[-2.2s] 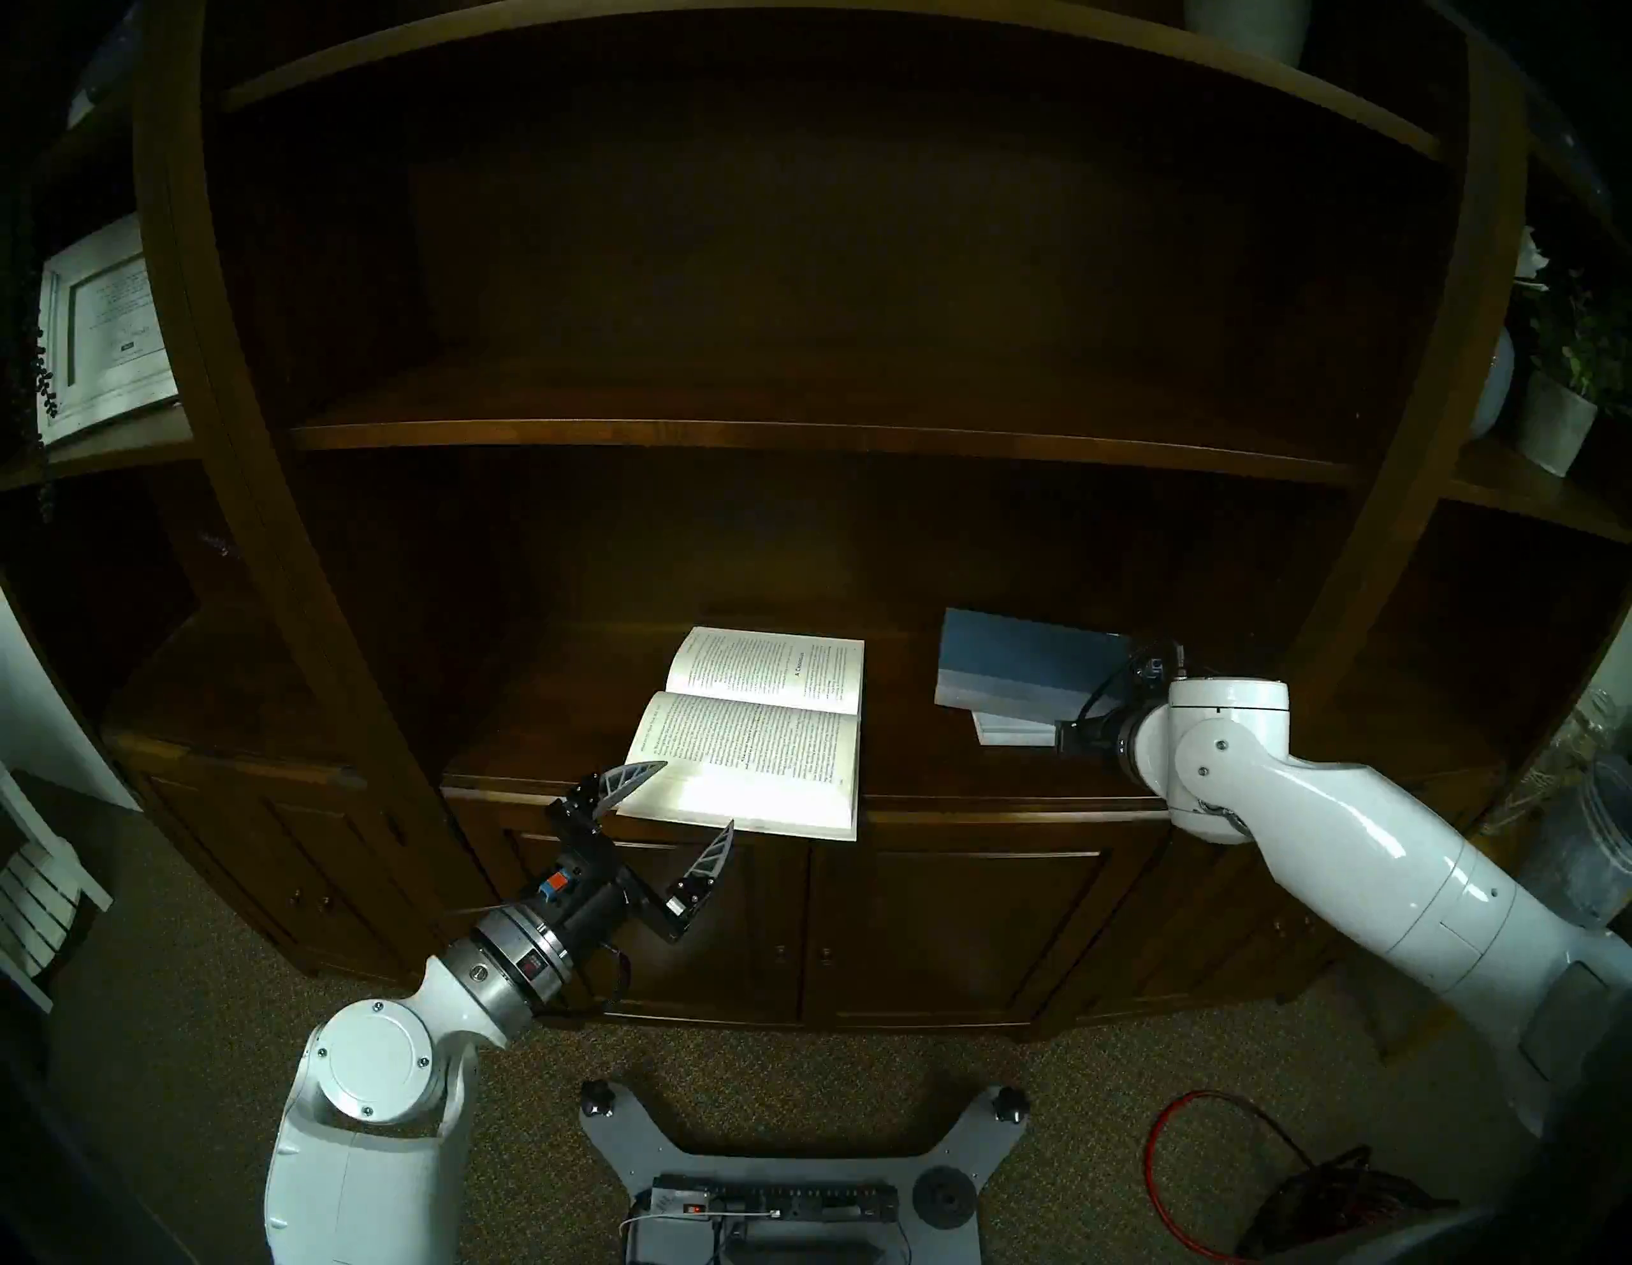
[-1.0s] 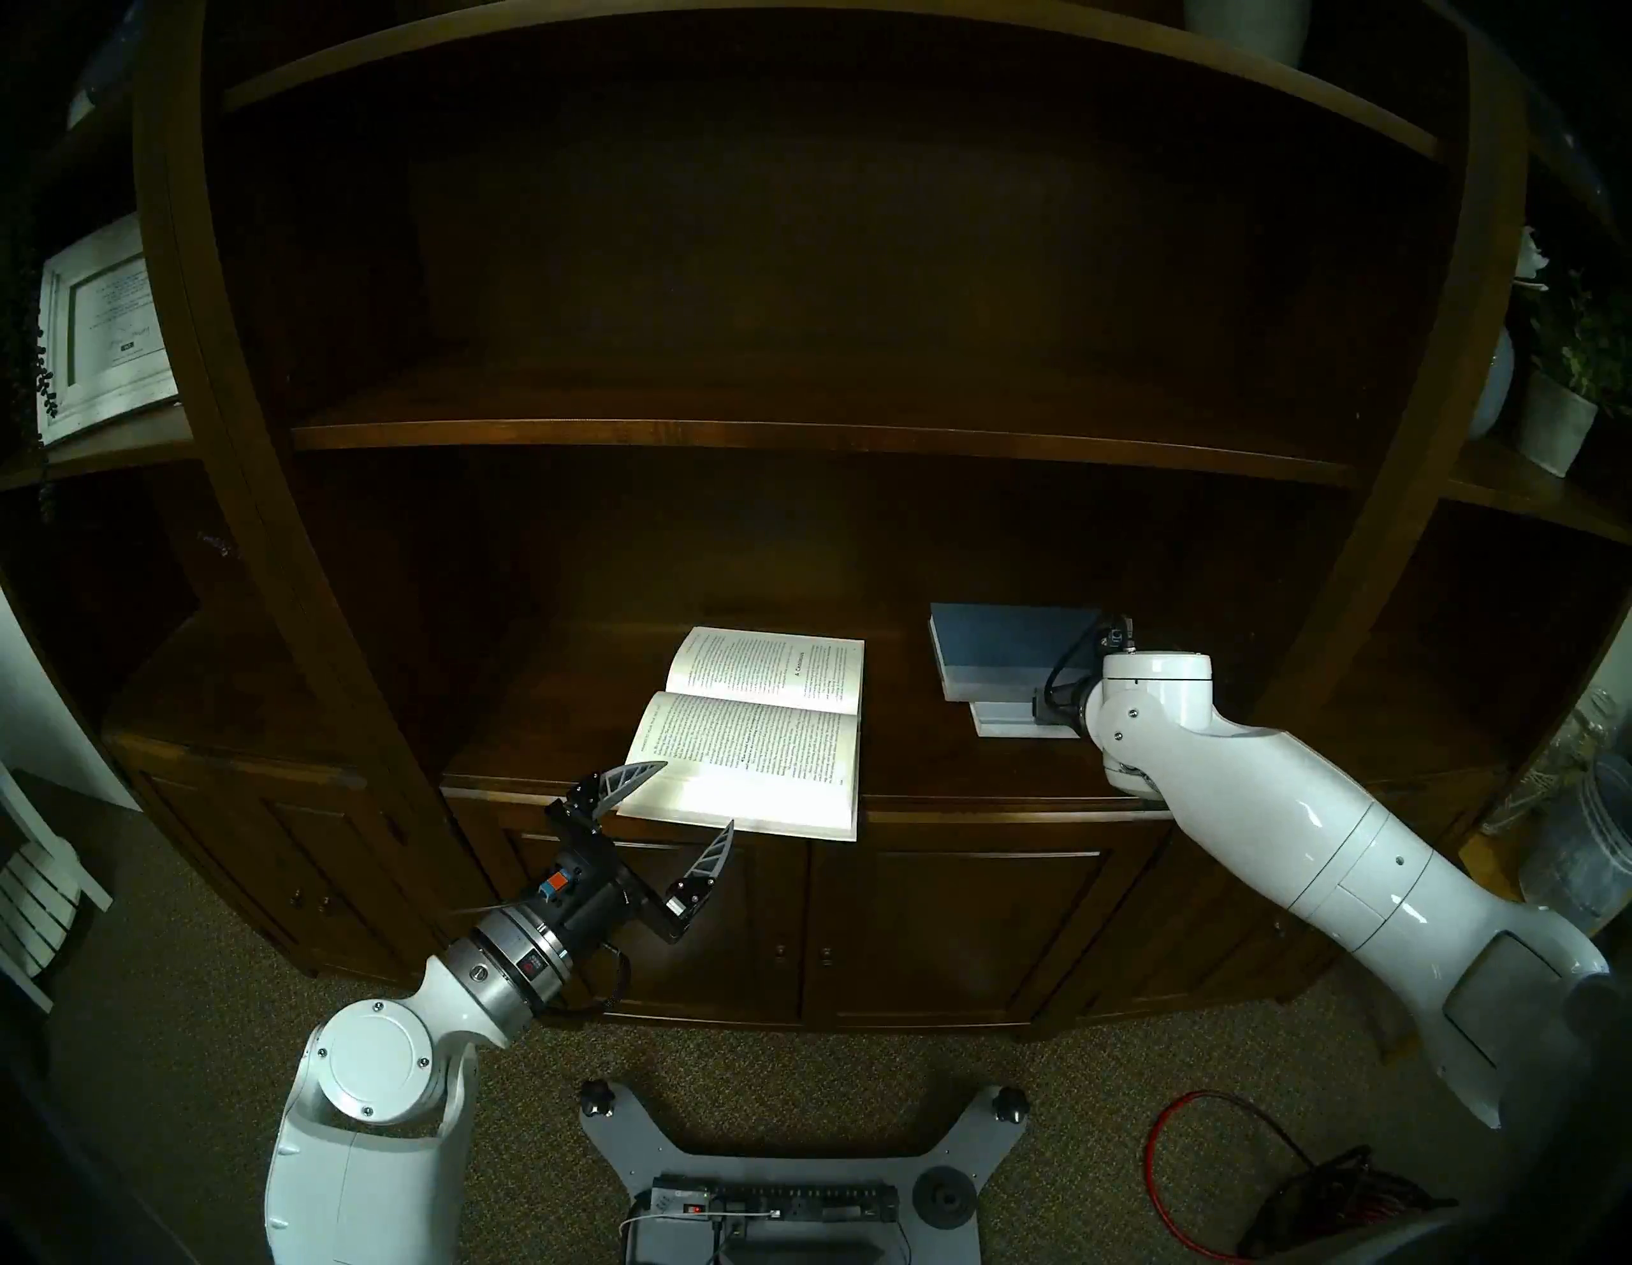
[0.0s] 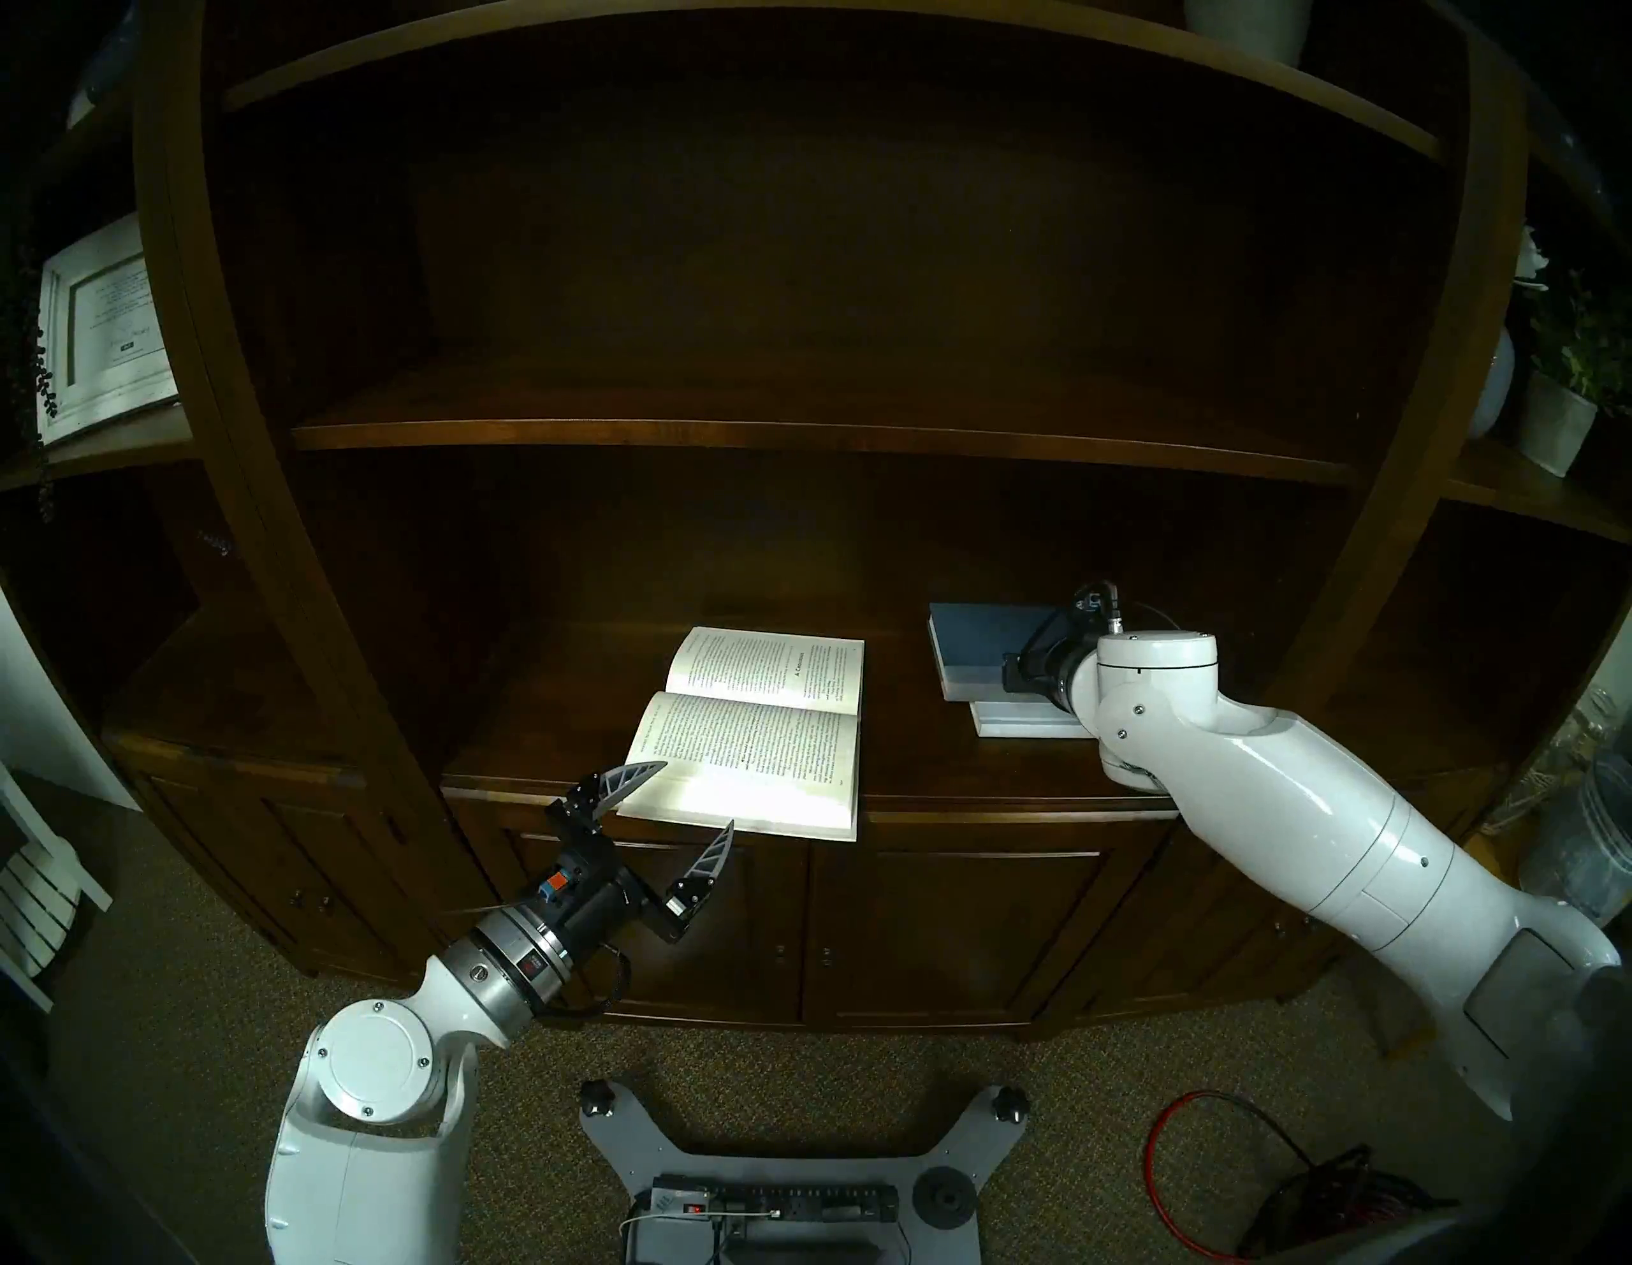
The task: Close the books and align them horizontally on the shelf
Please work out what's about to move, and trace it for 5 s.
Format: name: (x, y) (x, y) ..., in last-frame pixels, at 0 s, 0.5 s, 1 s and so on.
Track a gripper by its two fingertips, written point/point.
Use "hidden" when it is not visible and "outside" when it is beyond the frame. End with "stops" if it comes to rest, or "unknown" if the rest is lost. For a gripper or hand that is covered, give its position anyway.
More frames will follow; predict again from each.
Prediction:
robot's right gripper: (1099, 665)/(1026, 666) (1060, 654)/(985, 659) (991, 665)/(921, 678) (941, 654)/(877, 666) (919, 654)/(917, 655) (936, 649)/(935, 649) (961, 644)/(959, 644) (968, 642)/(966, 642) (952, 660)/(951, 660) (967, 720)/(966, 721) (979, 750)/(977, 751)

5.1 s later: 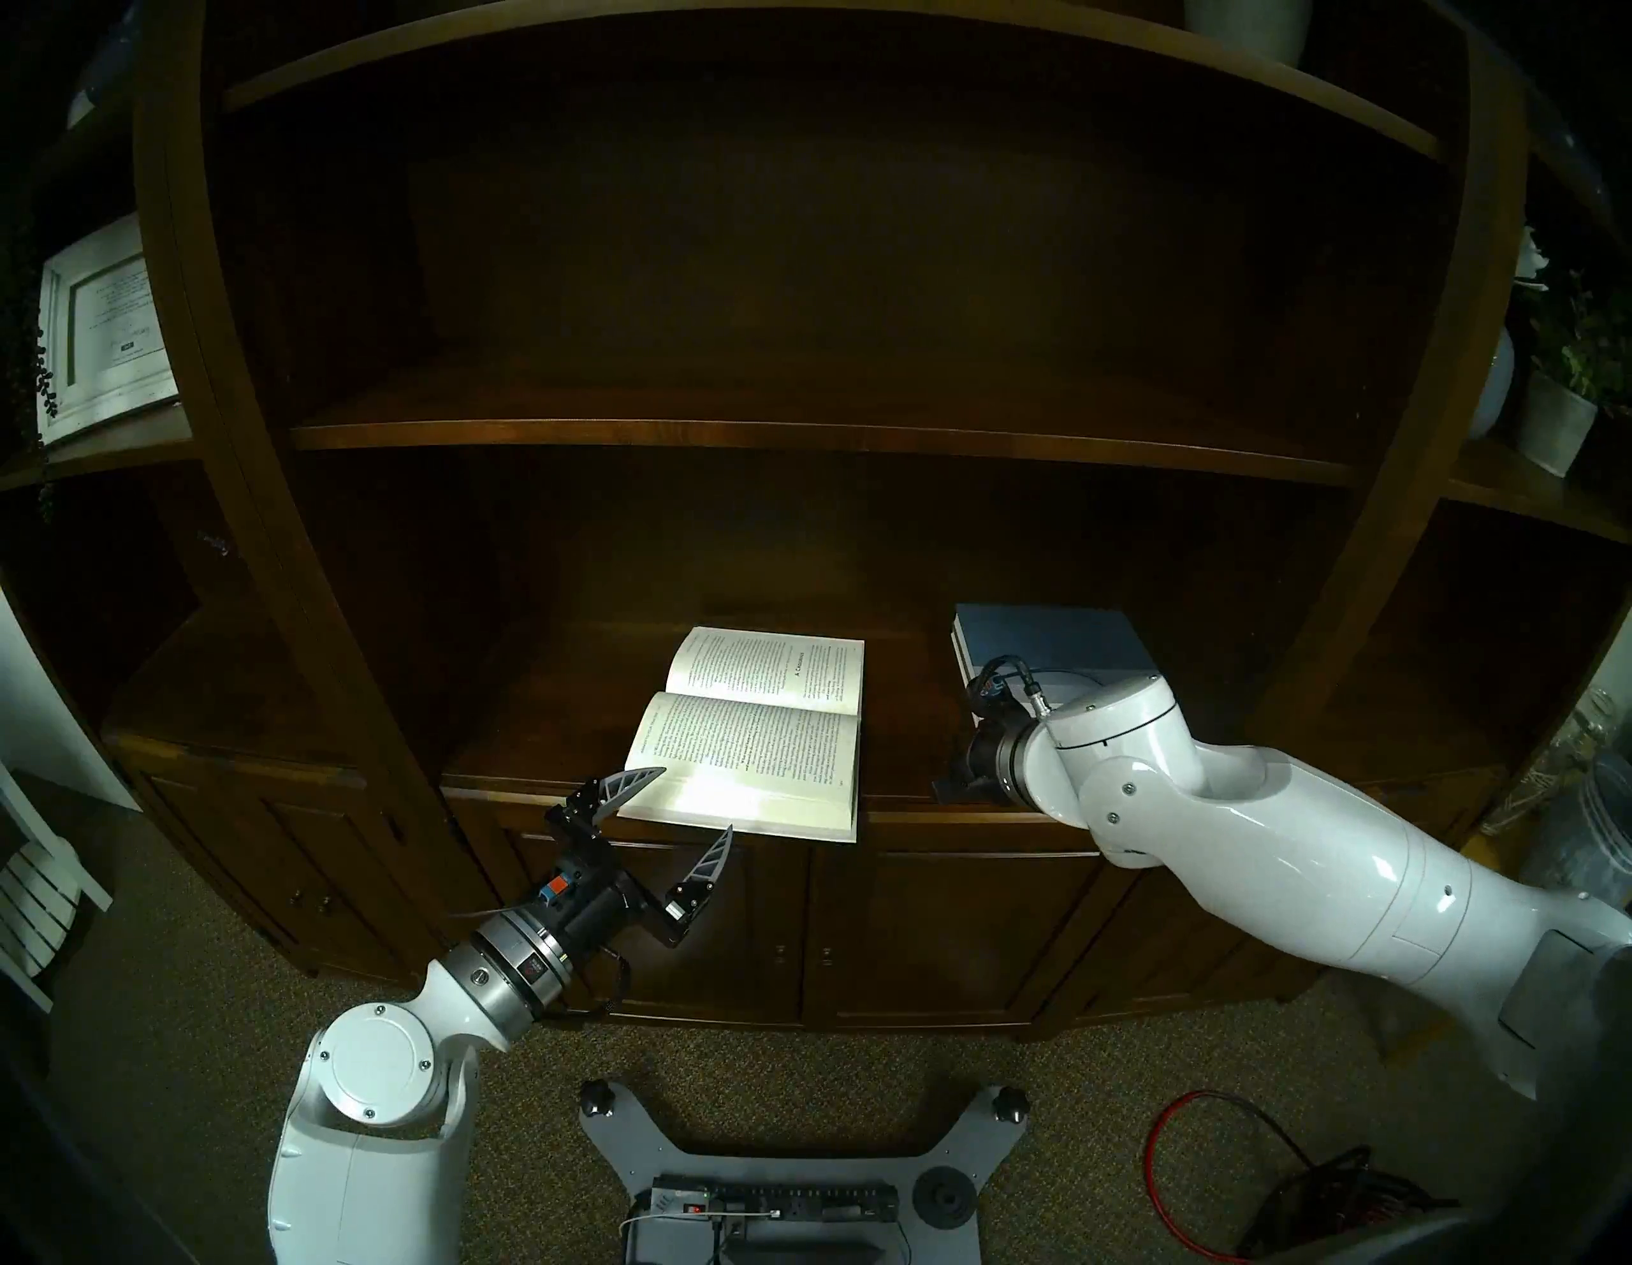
robot's left gripper: (631, 795)/(697, 855) (630, 799)/(696, 859) (630, 800)/(695, 860) (630, 799)/(695, 858) (630, 796)/(696, 855) (564, 762)/(634, 823) (494, 797)/(561, 867) (507, 856)/(565, 939) (615, 909)/(617, 912) (677, 934)/(679, 936) (709, 881)/(711, 884)
robot's right gripper: (979, 760)/(977, 761) (1031, 802)/(967, 832) (1072, 808)/(1003, 841) (1095, 813)/(1026, 846) (1088, 811)/(1020, 841) (1078, 801)/(1012, 829) (1076, 790)/(1012, 817) (1072, 773)/(1011, 800) (1071, 764)/(1015, 794) (1076, 759)/(1024, 795) (1087, 756)/(1041, 800)

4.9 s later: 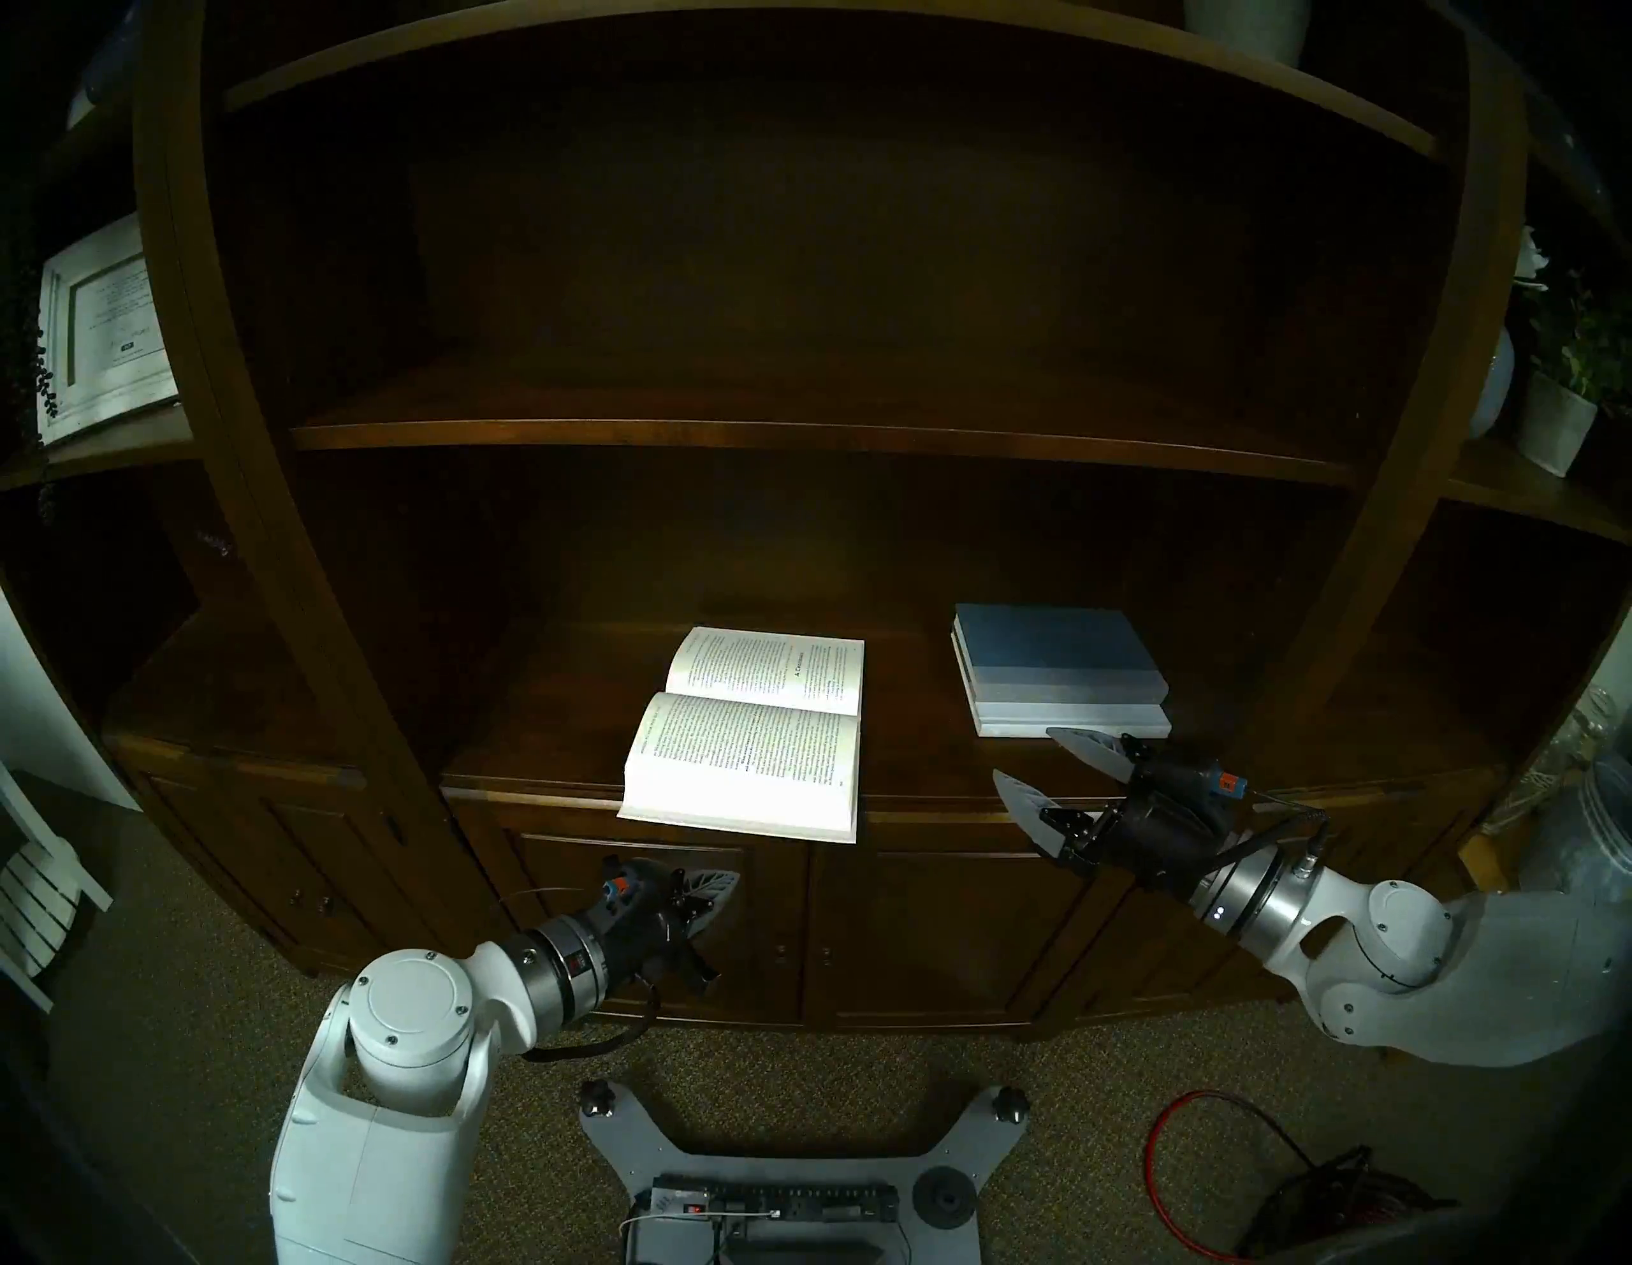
white book with cover illustration: (752, 732) (752, 732) (752, 732) (752, 730) (752, 724) (757, 679) (760, 660) stops
robot's left gripper: (704, 888)/(706, 891) (711, 865)/(713, 867) (704, 844)/(706, 845) (698, 835)/(700, 837) (677, 803)/(680, 804) (659, 703)/(662, 704) (679, 712)/(682, 713) (662, 653)/(664, 654) (649, 612)/(652, 613) (689, 723)/(691, 725) (731, 743)/(733, 744)
robot's right gripper: (1085, 756)/(1037, 799) (1101, 755)/(1059, 808) (1113, 764)/(1077, 823) (1114, 768)/(1081, 830) (1117, 766)/(1087, 829) (1122, 764)/(1097, 827) (1127, 769)/(1105, 833) (1132, 765)/(1112, 829) (1139, 764)/(1123, 829) (1153, 754)/(1138, 814) (1161, 751)/(1145, 807)

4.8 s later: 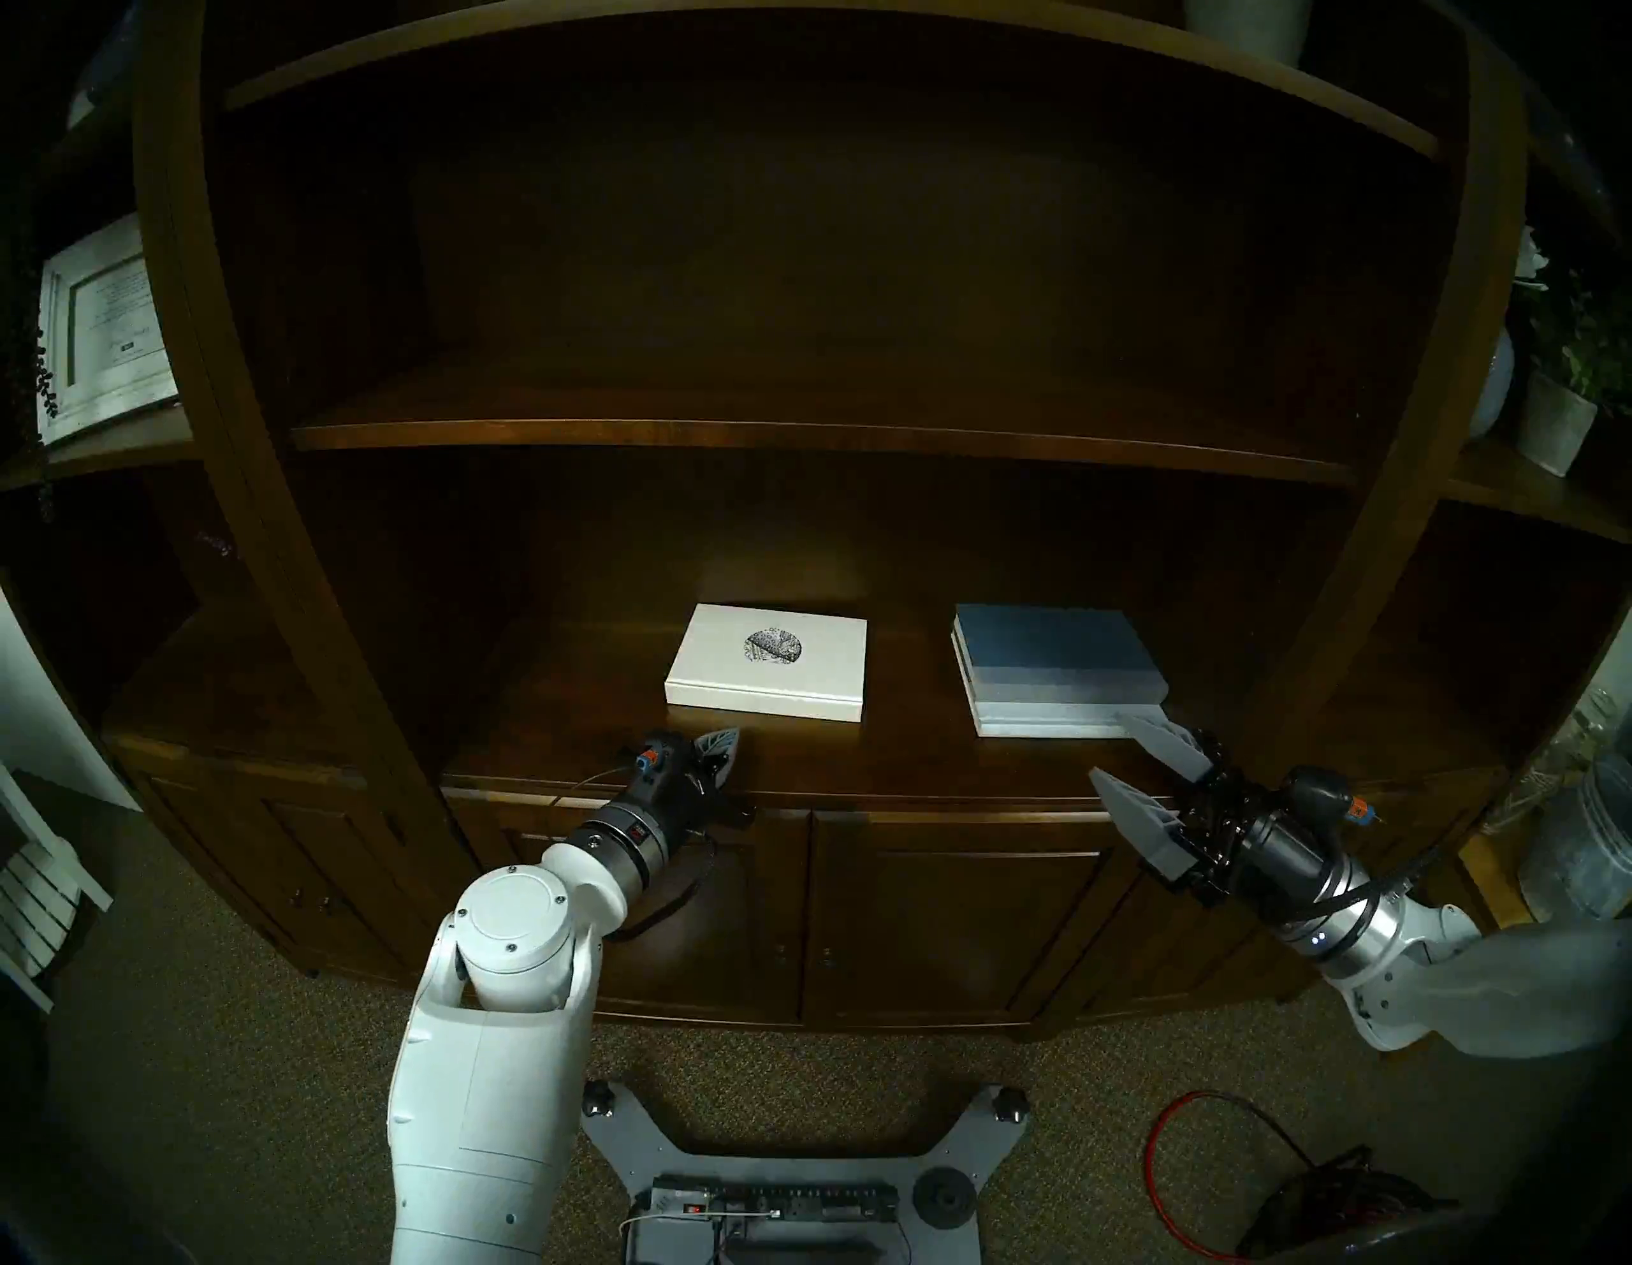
robot's left gripper: (714, 749)/(716, 750) (728, 716)/(773, 735) (737, 720)/(805, 746) (736, 722)/(805, 741) (741, 716)/(809, 729) (748, 709)/(815, 720) (739, 686)/(809, 703) (628, 635)/(702, 652) (517, 664)/(592, 686) (495, 701)/(569, 732) (489, 712)/(559, 758)

